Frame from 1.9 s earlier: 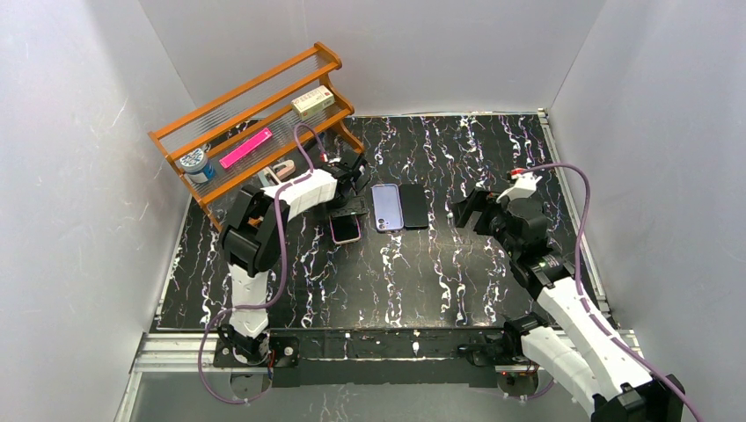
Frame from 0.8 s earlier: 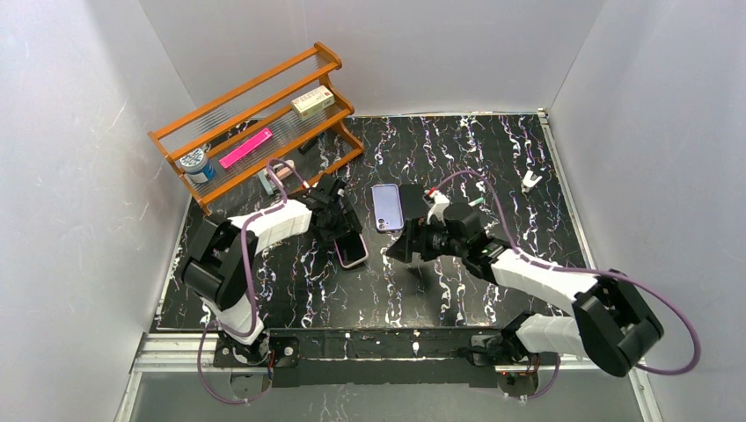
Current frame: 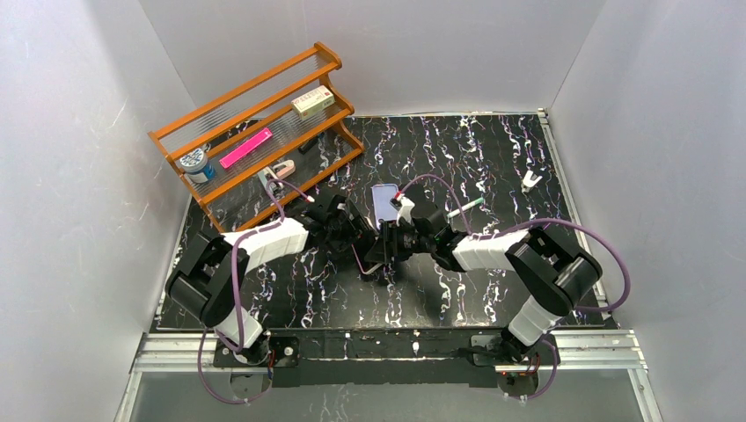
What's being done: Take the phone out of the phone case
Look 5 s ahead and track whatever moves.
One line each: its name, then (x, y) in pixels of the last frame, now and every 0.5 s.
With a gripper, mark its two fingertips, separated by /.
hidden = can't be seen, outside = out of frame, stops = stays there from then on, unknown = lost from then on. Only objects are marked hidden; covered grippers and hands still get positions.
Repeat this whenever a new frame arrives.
black smartphone: (365, 249) (368, 234) (401, 207) (406, 201) (402, 199) (397, 192) (390, 183) (383, 177) stops
pale pink phone case: (365, 249) (368, 234) (401, 207) (406, 201) (402, 199) (397, 192) (390, 183) (383, 177) stops
left gripper: (354, 242)/(373, 231) (370, 231)/(382, 221) (376, 204)/(383, 199) (390, 195)/(394, 192) (395, 193)/(399, 189) (394, 190)/(398, 186) (385, 182)/(390, 177) (378, 175)/(382, 170) (370, 170)/(374, 166) stops
right gripper: (366, 258)/(382, 265) (377, 241)/(383, 249) (403, 223)/(410, 228) (408, 220)/(414, 224) (405, 218)/(411, 222) (401, 212)/(407, 217) (396, 211)/(403, 216) (391, 210)/(398, 216) (385, 211)/(393, 217) stops

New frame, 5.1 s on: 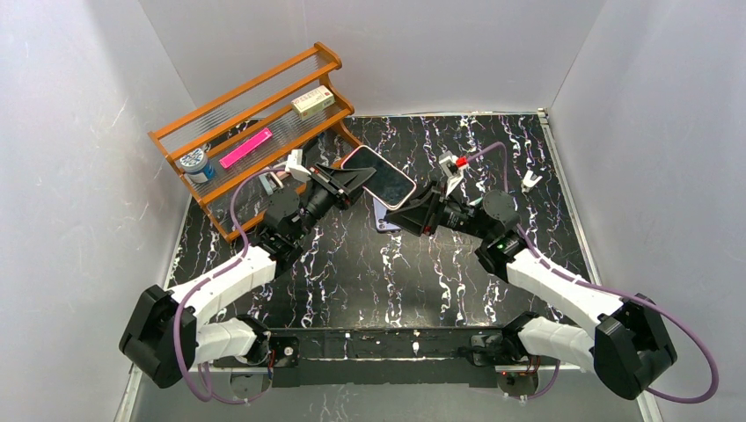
black smartphone: (379, 177) (383, 178) (384, 173) (381, 173) (378, 176) (385, 187) (387, 190) (386, 189) (387, 191) (381, 196) (378, 195)
pale pink phone case: (379, 177) (383, 178) (384, 173) (381, 173) (378, 176) (385, 187) (387, 190) (386, 189) (387, 191) (381, 196) (378, 195)
left gripper: (372, 174)/(377, 169) (376, 175)/(381, 170) (377, 170)/(381, 165) (374, 168)/(379, 163) (374, 172)/(379, 168) (385, 183)/(388, 179) (387, 185)/(391, 183) (387, 186)/(390, 182) (387, 187)/(390, 184) stops
right gripper: (384, 217)/(390, 222) (392, 211)/(399, 217) (394, 208)/(400, 214) (391, 207)/(398, 212) (406, 212)/(404, 230) (409, 213)/(403, 236) (408, 214)/(401, 230) (407, 215)/(400, 228) (406, 216)/(399, 227) (397, 221)/(389, 234) (395, 220)/(388, 230)

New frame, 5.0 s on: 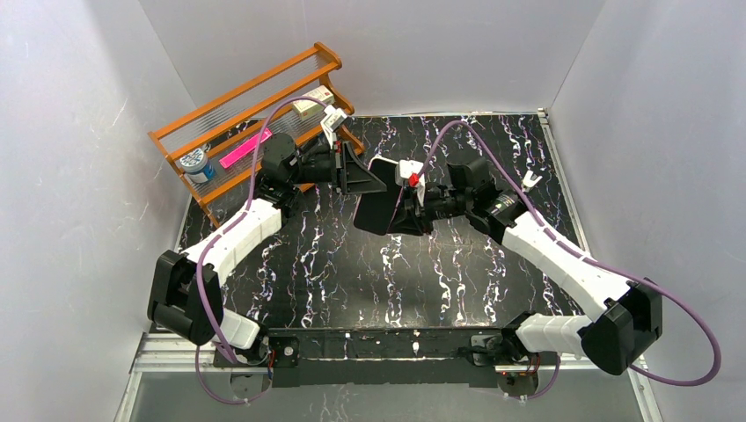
black smartphone: (378, 196) (381, 188) (376, 182) (373, 180) (373, 177) (374, 173) (380, 177) (384, 174) (389, 160) (391, 155) (391, 154)
pale pink phone case: (378, 196) (381, 188) (376, 182) (373, 180) (373, 177) (374, 173) (380, 177) (384, 174) (389, 160) (391, 155) (391, 154)
left gripper: (384, 191)/(387, 189) (384, 183)/(387, 180) (378, 176)/(381, 172) (373, 173)/(376, 170) (372, 170)/(375, 166) (373, 167)/(377, 163) (381, 170)/(385, 166) (383, 171)/(388, 166) (378, 191)/(382, 185) (378, 200)/(382, 196) (384, 198)/(387, 193)
right gripper: (395, 220)/(388, 231) (396, 210)/(394, 223) (401, 216)/(407, 225) (396, 212)/(403, 220) (392, 207)/(398, 214) (390, 203)/(396, 209) (387, 201)/(393, 207) (387, 195)/(393, 202) (391, 180)/(396, 186) (392, 173)/(396, 179) (392, 173)/(396, 179)

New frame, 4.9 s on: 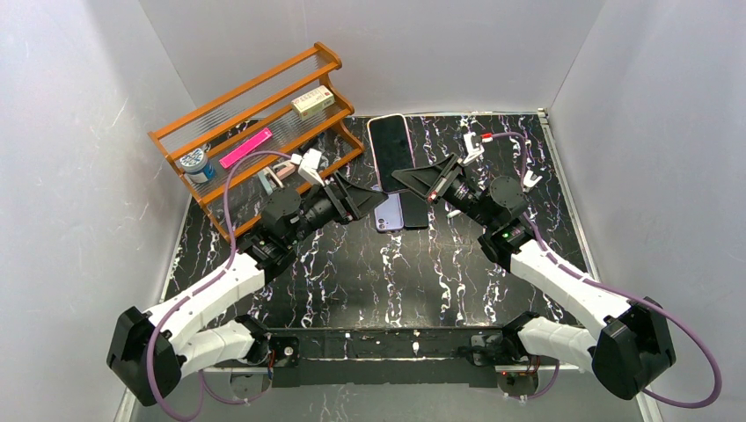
black smartphone: (392, 154) (390, 153) (390, 154) (394, 163) (403, 193) (419, 241) (425, 261) stops
pale pink phone case: (392, 154) (390, 153) (390, 154) (388, 152) (360, 144) (371, 213) (382, 251) (391, 259) stops
left gripper: (385, 199)/(388, 195) (384, 194)/(383, 185) (384, 189)/(380, 177) (382, 182)/(379, 170) (363, 172)/(366, 166) (369, 238)/(373, 232) (377, 272)/(382, 267) (386, 280)/(390, 275) (389, 281)/(393, 276) (389, 277)/(399, 268) (385, 272)/(402, 261)
right gripper: (392, 173)/(396, 178) (392, 173)/(396, 179) (392, 174)/(396, 180) (395, 183)/(400, 189) (404, 211)/(410, 217) (420, 255)/(425, 261) (424, 271)/(429, 277) (423, 270)/(428, 277) (421, 272)/(427, 281) (420, 270)/(430, 282) (421, 265)/(439, 281)

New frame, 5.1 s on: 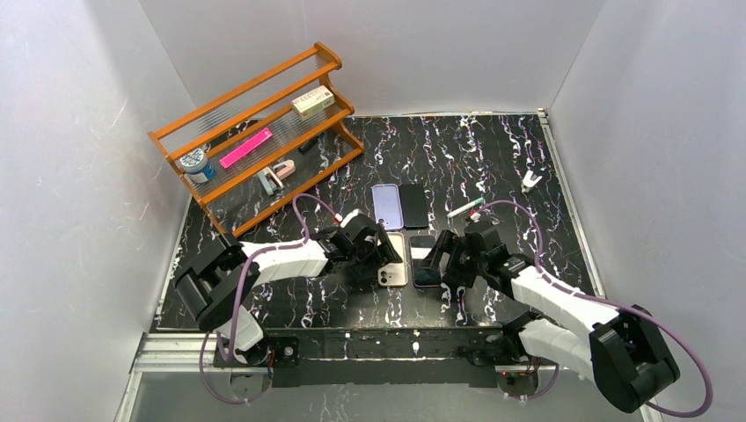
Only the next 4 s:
left gripper: (384, 272)/(402, 260) (381, 267)/(404, 258) (380, 265)/(406, 255) (378, 263)/(403, 252) (378, 259)/(403, 248) (378, 256)/(403, 245) (371, 248)/(390, 233) (316, 220)/(295, 184) (260, 230)/(230, 202)
right gripper: (422, 263)/(442, 281) (418, 255)/(441, 273) (418, 250)/(442, 268) (426, 251)/(448, 268) (435, 251)/(455, 262) (445, 247)/(465, 261) (458, 243)/(478, 259) (489, 236)/(510, 253) (508, 238)/(528, 255)

